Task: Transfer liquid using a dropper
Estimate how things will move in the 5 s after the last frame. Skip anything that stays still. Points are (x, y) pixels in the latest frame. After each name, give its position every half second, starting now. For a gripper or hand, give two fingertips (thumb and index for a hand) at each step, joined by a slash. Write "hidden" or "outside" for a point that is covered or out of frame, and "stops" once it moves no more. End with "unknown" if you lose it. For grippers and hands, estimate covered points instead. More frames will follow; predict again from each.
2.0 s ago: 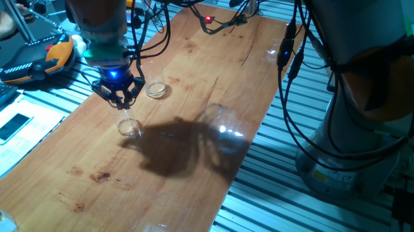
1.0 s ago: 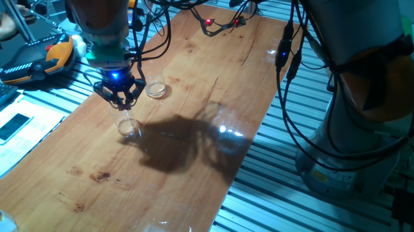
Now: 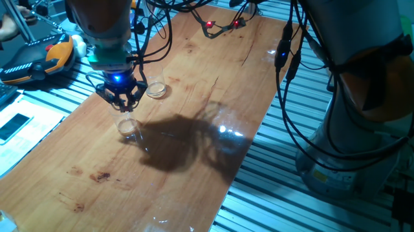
glass dropper with red bulb: (129, 119) (129, 119) (128, 117) (127, 115) (127, 114) (124, 115) (119, 116) stops
human hand: (30, 12)/(34, 21) (30, 11)/(34, 20) (29, 11)/(33, 20) (29, 10)/(33, 19) (29, 10)/(33, 19) (29, 10)/(33, 19) (29, 10)/(33, 19) (28, 10)/(32, 19) (29, 8)/(34, 15) (30, 5)/(36, 12) (31, 3)/(38, 8)
gripper: (124, 108)/(127, 108) (123, 108)/(128, 108) (122, 108)/(128, 107) (122, 105)/(127, 105) (122, 104)/(127, 103) (120, 104)/(127, 103) (119, 106)/(128, 106) (117, 104)/(127, 104) stops

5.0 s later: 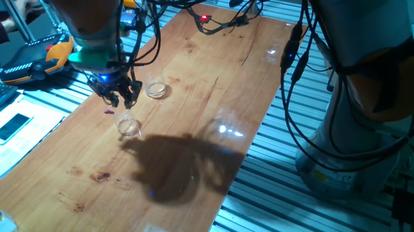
gripper: (117, 104)/(127, 105) (108, 106)/(117, 109) (102, 106)/(111, 109) (101, 105)/(110, 108) (101, 106)/(109, 110) (102, 109)/(110, 113) (103, 110)/(109, 113) (105, 111)/(107, 111) (105, 108)/(106, 108) (105, 109)/(107, 110) (105, 111)/(108, 112)

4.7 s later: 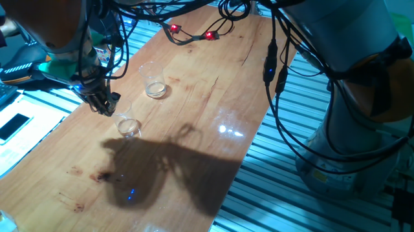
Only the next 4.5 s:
gripper: (104, 110)/(108, 112) (106, 111)/(107, 111) (107, 111)/(107, 111) (103, 110)/(112, 113) (102, 109)/(114, 112) (109, 100)/(119, 102) (122, 95)/(122, 95) (133, 82)/(133, 82) (141, 79)/(142, 79) (143, 78)/(143, 78)

